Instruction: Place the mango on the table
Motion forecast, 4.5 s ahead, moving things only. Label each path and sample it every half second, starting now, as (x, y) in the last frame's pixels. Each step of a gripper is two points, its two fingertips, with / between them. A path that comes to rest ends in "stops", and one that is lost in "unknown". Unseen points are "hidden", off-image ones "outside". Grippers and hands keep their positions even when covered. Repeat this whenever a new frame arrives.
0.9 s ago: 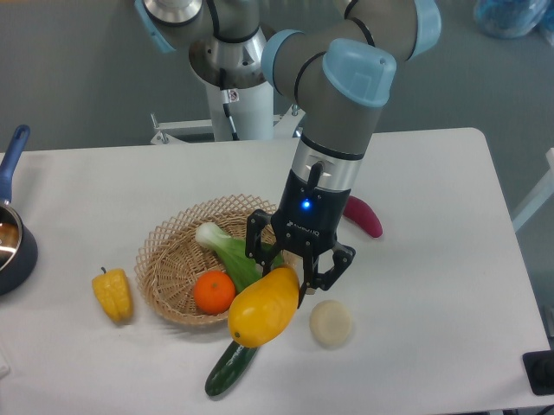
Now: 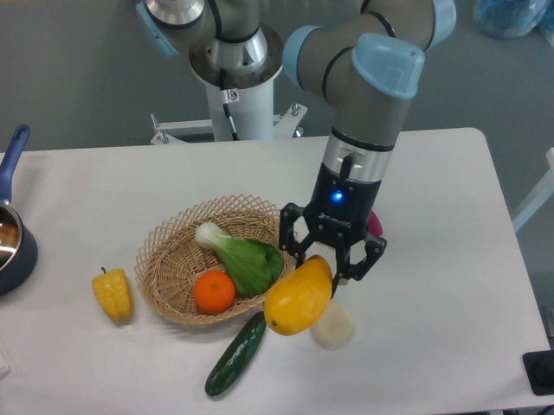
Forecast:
yellow mango: (298, 297) (330, 273) (362, 250) (386, 230) (402, 226) (412, 242) (408, 252) (404, 255) (401, 256) (399, 257)
gripper: (336, 294)/(308, 283) (363, 281)/(338, 269) (395, 251)/(376, 237) (424, 223)/(409, 208) (434, 212)/(417, 199) (444, 225)/(424, 215) (437, 238)/(417, 228) (431, 243)/(408, 232) (440, 245)/(402, 226) (458, 243)/(414, 223)

